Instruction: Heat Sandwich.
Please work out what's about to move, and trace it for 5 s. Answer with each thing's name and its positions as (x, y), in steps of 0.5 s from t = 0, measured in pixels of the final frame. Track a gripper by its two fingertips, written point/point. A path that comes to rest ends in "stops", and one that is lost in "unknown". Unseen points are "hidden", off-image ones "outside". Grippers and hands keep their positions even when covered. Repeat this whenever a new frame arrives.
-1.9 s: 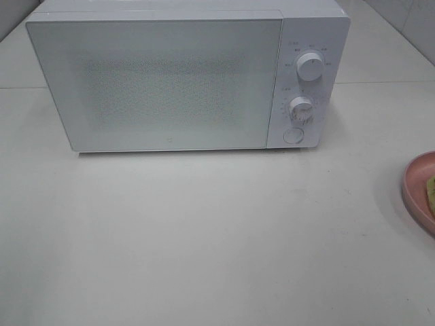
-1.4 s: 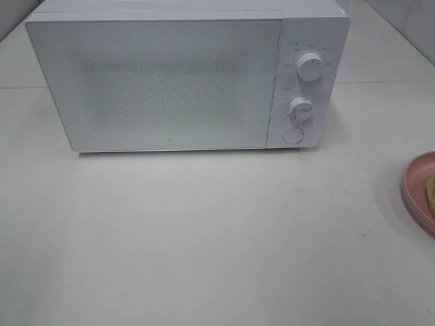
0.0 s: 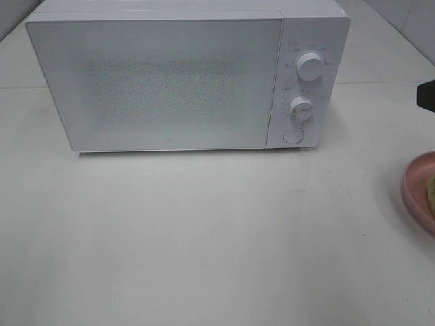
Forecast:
black robot gripper: (418, 88)/(418, 101) (385, 76)/(385, 88) (406, 78)/(403, 90) (369, 103)/(366, 114) (340, 126)/(337, 136) (318, 150)/(316, 159) (311, 153)/(308, 161) (318, 142)/(313, 149) (331, 142)/(329, 147) (334, 154)/(332, 160) (327, 152)/(325, 159)

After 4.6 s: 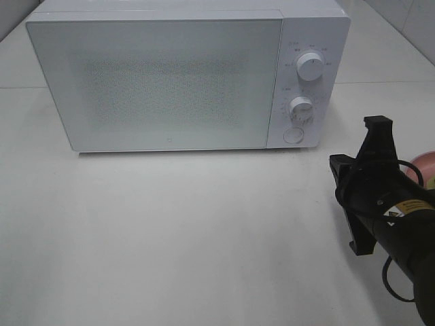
white microwave door: (160, 85) (160, 85) (160, 85) (160, 85) (160, 85) (160, 85) (150, 111) (120, 142) (110, 149) (101, 155) (101, 155)
black robot gripper: (334, 157)/(332, 164) (325, 151)/(324, 158) (316, 146)/(315, 153) (301, 138)/(301, 144) (296, 134)/(296, 140) (294, 133)/(294, 139) (290, 133)/(290, 138) (289, 132)/(289, 138) (291, 132)/(291, 138) (293, 132)/(293, 137) (299, 145)/(299, 150)

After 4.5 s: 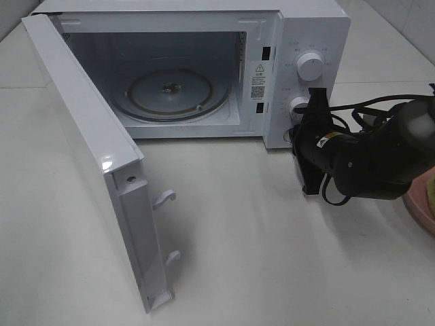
black robot gripper: (293, 132)/(293, 137) (299, 145)/(299, 150) (305, 159)/(306, 166) (308, 176)/(313, 182) (329, 197)/(335, 200) (351, 198)/(358, 199) (375, 185)/(386, 185) (404, 178)/(427, 175) (393, 194)/(429, 189) (380, 212)/(426, 204) (392, 217)/(426, 208)

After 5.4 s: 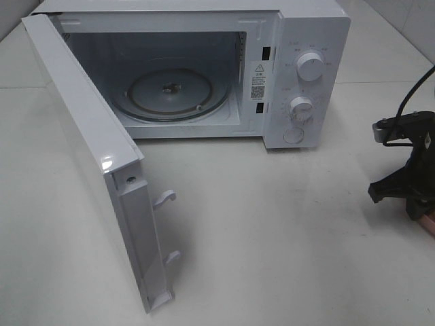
pink plate with sandwich: (423, 192) (423, 192) (425, 192) (430, 191) hidden hidden (415, 185) (395, 186) (368, 181) (333, 171) (292, 163)
black robot gripper: (413, 217)/(424, 209) (415, 218)/(424, 210) (420, 218)/(427, 211) (430, 214)/(434, 207) (430, 211)/(434, 203) (416, 215)/(421, 207) (389, 221)/(394, 212) (371, 228)/(375, 217) (355, 227)/(358, 215) (334, 219)/(335, 206) (310, 211)/(309, 199)

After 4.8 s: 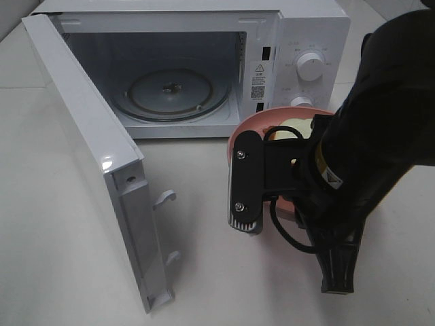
pink plate with sandwich: (304, 166) (274, 159) (251, 155) (238, 157) (232, 160) (216, 153) (197, 137) (180, 124) (170, 117) (168, 109) (165, 102)
black robot gripper: (316, 215)/(316, 202) (300, 206)/(299, 194) (290, 197)/(288, 185) (287, 192)/(284, 179) (285, 191)/(283, 179) (268, 183)/(265, 171) (244, 163)/(242, 152) (223, 147)/(220, 137) (208, 139)/(206, 129) (202, 130)/(200, 121) (196, 122)/(194, 113)

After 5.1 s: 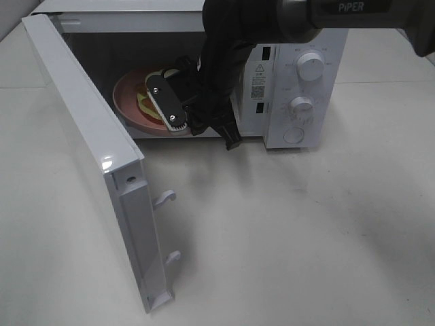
pink plate with sandwich: (164, 101) (167, 96) (169, 92) (171, 88) stops
black robot gripper: (194, 120)/(193, 111) (194, 117)/(193, 108) (193, 113)/(192, 104) (194, 111)/(193, 101) (199, 113)/(197, 99) (205, 116)/(202, 98) (219, 129)/(215, 104) (238, 149)/(240, 121) (258, 160)/(271, 142) (294, 170)/(307, 163) (349, 175)/(359, 187)

